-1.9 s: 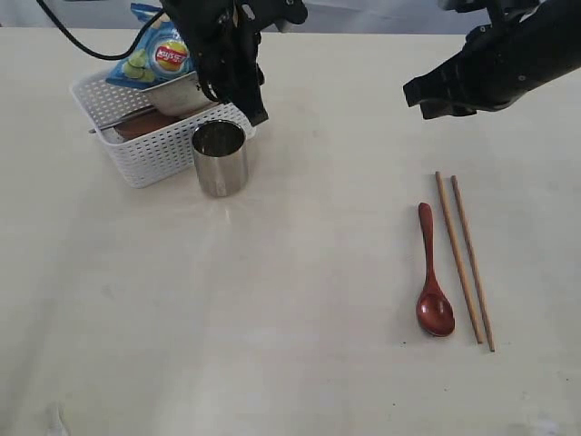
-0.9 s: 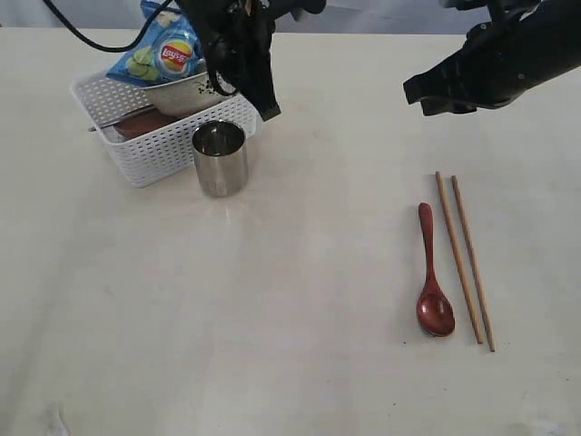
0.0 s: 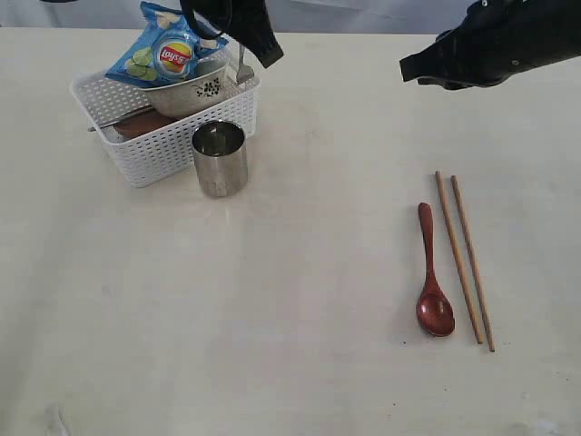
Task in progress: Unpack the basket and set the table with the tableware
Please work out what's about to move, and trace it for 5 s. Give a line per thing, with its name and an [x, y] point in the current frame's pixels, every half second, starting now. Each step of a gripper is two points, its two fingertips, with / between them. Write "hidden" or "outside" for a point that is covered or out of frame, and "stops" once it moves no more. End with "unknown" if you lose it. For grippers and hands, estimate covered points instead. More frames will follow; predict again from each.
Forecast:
silver fork: [241, 51] [238, 39] [260, 41] [273, 42] [284, 24] [297, 19] [310, 15] [311, 32] [319, 53] [348, 74] [332, 91]
blue Lay's chip bag: [165, 49] [165, 49] [165, 49] [185, 51] stops
white plastic basket: [164, 121] [164, 121] [164, 121] [181, 119] stops
white patterned bowl: [184, 88] [184, 88] [184, 88] [202, 92] stops
robot's right gripper: [418, 75]/[433, 71] [307, 95]/[345, 64] [284, 92]/[319, 57] [285, 77]/[320, 41] [275, 45]/[312, 7] [263, 19]/outside [267, 39]/[303, 2] [276, 27]/[280, 22] [306, 30]/[308, 29] [310, 68]/[311, 67] [301, 83]/[302, 82]

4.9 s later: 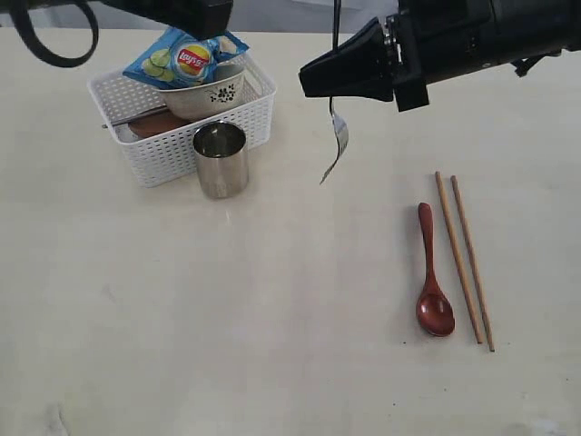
silver fork: [334, 89] [323, 100] [340, 102] [369, 107] [349, 120] [342, 123] [340, 109] [245, 76] [126, 40] hidden hidden
robot's left gripper: outside outside outside outside outside/[282, 59] outside/[309, 27] [305, 13]/[309, 24] outside outside outside outside
robot's right gripper: [301, 83]/[302, 82] [297, 93]/[297, 92] [282, 150]/[282, 147] [326, 142]/[326, 138] [305, 159]/[305, 155] [289, 172]/[289, 167] [293, 171]/[293, 167] [295, 132]/[316, 76] [387, 34]/[431, 27] [405, 53]/[449, 54] [408, 51]/[452, 52]

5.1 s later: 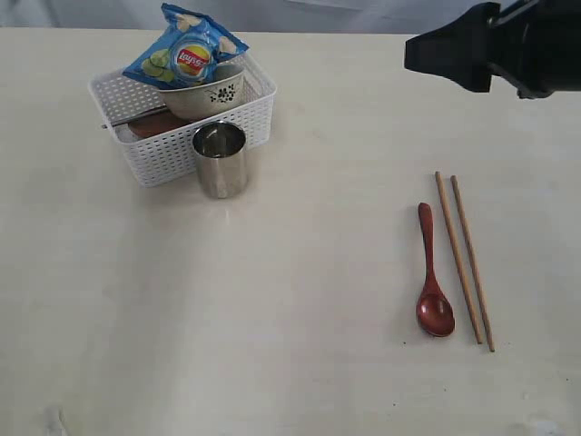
silver fork: hidden hidden [91, 129] [108, 179] [136, 254] [176, 271] [206, 254] [215, 254] [198, 272] [185, 267] [178, 260]
robot's left gripper: outside outside outside [35, 76]/[36, 76] [96, 181]/[97, 181] [151, 193]/[152, 193] [177, 181]/[178, 182] [187, 182]/[187, 182] [171, 205]/[172, 205] [167, 201]/[177, 203] [147, 190]/[191, 201]
robot's right gripper: [408, 51]/[453, 51] [416, 50]/[450, 49] [417, 49]/[451, 49] [415, 50]/[449, 52] [412, 61]/[445, 64] [412, 63]/[445, 65] [415, 59]/[448, 62] [415, 59]/[448, 62] [408, 67]/[440, 70] stops

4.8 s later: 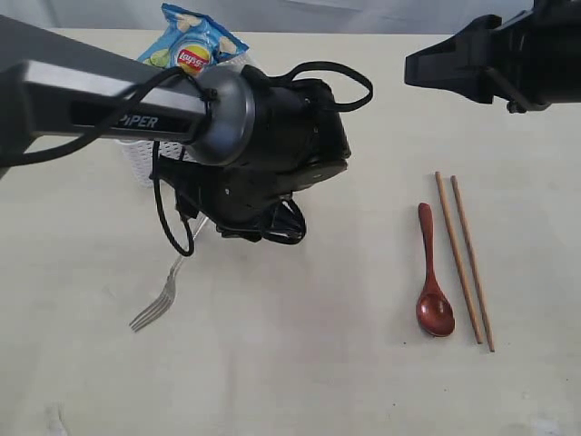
silver fork: [178, 260] [178, 260] [178, 260] [178, 260] [178, 260] [178, 260] [182, 261] [189, 262] [196, 263] [202, 263] [204, 263]
robot's left gripper: [149, 194]/[191, 204] [157, 166]/[195, 180] [104, 156]/[105, 156] [100, 189]/[100, 189] [78, 229]/[78, 229] [77, 230]/[77, 230] [106, 260]/[106, 260] [139, 265]/[139, 265] [158, 270]/[158, 270] [164, 269]/[164, 269] [177, 219]/[197, 223]
robot's right gripper: [407, 67]/[439, 70] [409, 66]/[441, 69] [411, 72]/[444, 74] [413, 76]/[445, 77] [415, 82]/[448, 82] [428, 153]/[428, 153] [427, 196]/[427, 196] stops

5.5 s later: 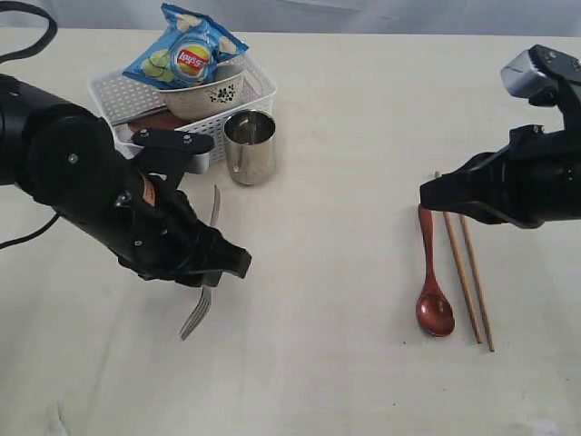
silver fork: [204, 263] [204, 263] [195, 262] [186, 262] [182, 264] [188, 260] [191, 256] [190, 253] stops
robot's left gripper: [153, 241]/[192, 244] [155, 265]/[195, 268] [168, 280]/[179, 280] [168, 288]/[169, 288] [155, 281]/[157, 281] [153, 279]/[154, 279] [155, 280]/[156, 281] [153, 277]/[178, 283] [145, 191]/[167, 199] [127, 203]/[128, 203] [147, 213]/[147, 213]

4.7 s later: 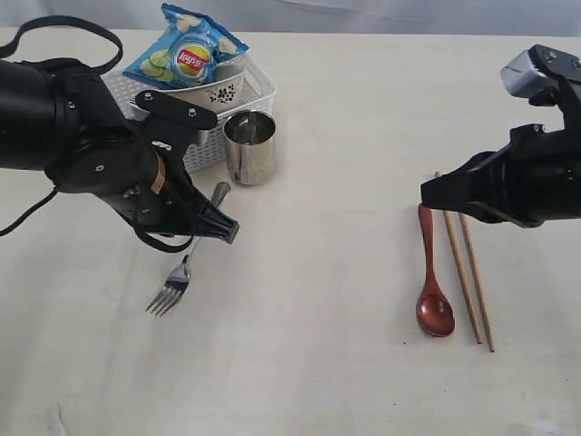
silver fork: [189, 252] [189, 252] [227, 259] stops
blue Lay's chip bag: [185, 51] [185, 51] [185, 51] [185, 51] [185, 51] [185, 51] [185, 51] [185, 52] [183, 50] [184, 42] [189, 33]
robot's left gripper: [142, 200]/[142, 200] [147, 226]/[147, 226] [186, 238]/[186, 238] [161, 228]/[162, 228] [63, 119]/[64, 119] [0, 5]/[1, 5] outside [75, 3]/[127, 17] [96, 20]/[118, 25] outside [135, 2]/[140, 2]
robot's right gripper: [427, 195]/[427, 195] [429, 193]/[429, 193] [432, 187]/[433, 187] [432, 186]/[432, 186] [433, 177]/[433, 177] [436, 114]/[437, 114] [413, 118]/[458, 112] stops

